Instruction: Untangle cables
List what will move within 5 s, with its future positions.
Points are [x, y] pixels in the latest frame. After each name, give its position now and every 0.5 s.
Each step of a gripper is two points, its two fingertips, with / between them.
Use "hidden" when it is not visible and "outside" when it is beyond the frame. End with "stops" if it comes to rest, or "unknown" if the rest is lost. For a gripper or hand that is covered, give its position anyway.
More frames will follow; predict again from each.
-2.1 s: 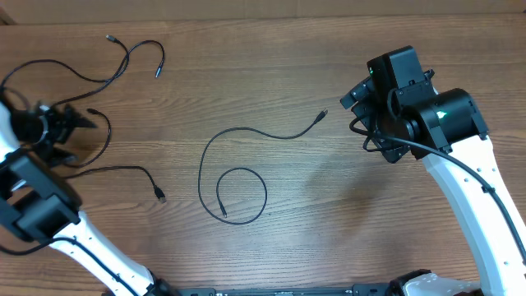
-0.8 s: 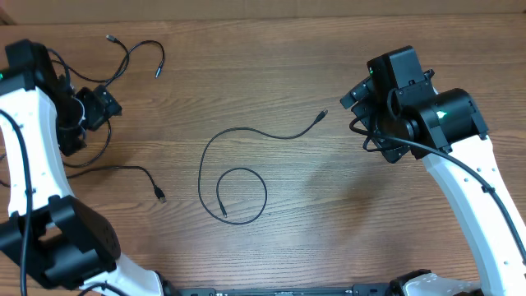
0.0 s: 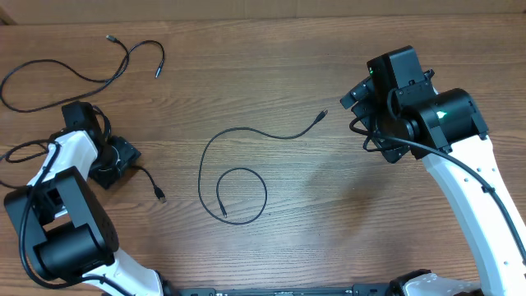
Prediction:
black wavy cable: [67, 157] [62, 158] [61, 152] [62, 148] stops
robot's left gripper: [116, 177]/[133, 159] [116, 167]/[116, 167] [100, 149]/[100, 148] [99, 163]/[109, 132] [157, 152]/[181, 133] [179, 174]/[212, 167] [178, 184]/[214, 176] [185, 193]/[219, 185] [188, 199]/[213, 191] [199, 193]/[199, 193] [199, 172]/[199, 172]

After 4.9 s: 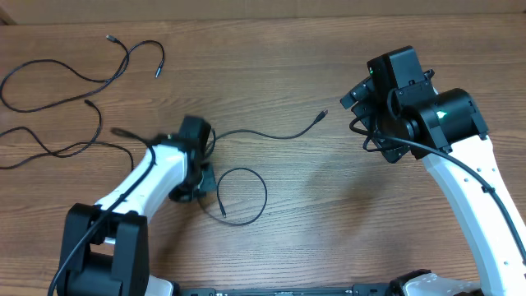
robot's left gripper: [197, 191]/[197, 191] [193, 115]/[193, 115] [177, 157]/[207, 149] [177, 172]/[209, 166] [177, 187]/[202, 181] [180, 194]/[206, 189] [194, 179]/[194, 179] [198, 185]/[198, 185] [211, 183]/[211, 183] [200, 188]/[202, 188] [140, 212]/[167, 181]
robot's right gripper: [353, 102]/[383, 138] [353, 102]/[383, 138] [353, 102]/[383, 138] [353, 102]/[383, 138] [353, 102]/[383, 138] [353, 101]/[383, 138] [353, 101]/[383, 138] [353, 101]/[383, 138] [353, 101]/[383, 138] [343, 94]/[373, 130] [239, 155]/[280, 157]

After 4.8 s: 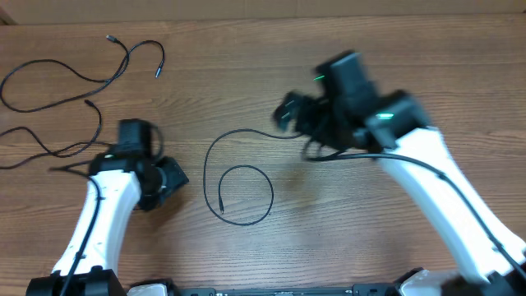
black coiled cable: [249, 170] [249, 170] [249, 170] [249, 170] [249, 170] [249, 170] [249, 170] [257, 163] [267, 154] [269, 152] [266, 156]
robot's left gripper: [158, 198]/[181, 180] [126, 225]/[148, 189] [120, 229]/[139, 191] stops
robot's right gripper: [272, 122]/[312, 135] [219, 188]/[252, 182] [202, 203]/[235, 188] [174, 181]/[211, 167] [189, 189]/[207, 182] [198, 195]/[211, 190] [203, 200]/[215, 195] [221, 192]/[222, 191] [239, 165]/[252, 163] [236, 174]/[237, 173] [217, 179]/[217, 179]

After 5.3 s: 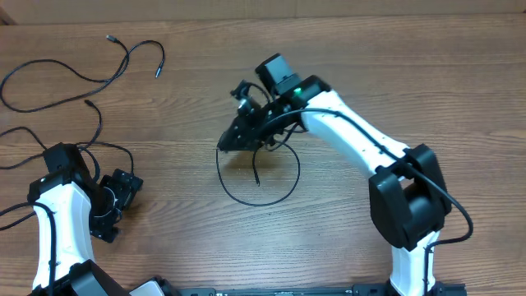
robot's left gripper: [121, 228]/[139, 190] [113, 211]/[130, 174] [167, 203]/[185, 175] [202, 163]/[242, 150] [206, 169]/[244, 160] [201, 180]/[239, 173] [207, 185]/[237, 180] [214, 182]/[235, 179] [216, 177]/[230, 174] [216, 178]/[230, 175] [218, 180]/[218, 180]
robot's right gripper: [227, 150]/[227, 150] [310, 122]/[341, 129] [387, 100]/[429, 119] stops

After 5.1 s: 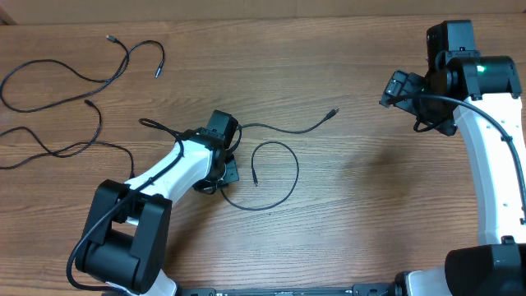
robot's left gripper: [219, 185]/[219, 185] [220, 194]/[220, 194] [223, 196]/[223, 196] [220, 185]/[220, 185] [217, 179]/[218, 179] [201, 192]/[221, 180] [209, 196]/[225, 188] [218, 190]/[218, 190] [226, 184]/[227, 184] stops
robot's right gripper: [388, 100]/[430, 119] [388, 100]/[430, 119] [366, 98]/[405, 116] [276, 168]/[300, 153] [235, 213]/[253, 184] [230, 202]/[259, 179] [252, 186]/[287, 176] [247, 195]/[278, 181] [227, 210]/[249, 182] [232, 213]/[254, 188] [234, 214]/[252, 192]

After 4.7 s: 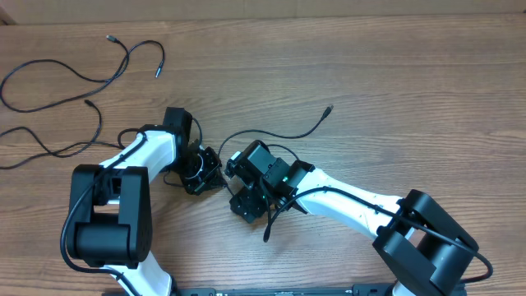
robot's left gripper: [224, 184]/[224, 184] [224, 184]/[224, 184] [224, 184]/[224, 183] [219, 183]/[232, 170] [221, 192]/[232, 184] [221, 191]/[225, 190] [219, 189]/[219, 189] [218, 184]/[218, 184] [217, 171]/[217, 171] [222, 167]/[222, 167] [202, 165]/[210, 162]
robot's right gripper: [235, 208]/[255, 186] [236, 216]/[252, 194] [246, 205]/[247, 204] [228, 206]/[228, 206] [236, 198]/[242, 196] [262, 171]/[278, 169] [314, 129]/[350, 139] [279, 164]/[313, 159] [252, 186]/[284, 172] [223, 190]/[253, 173] [229, 193]/[260, 179]

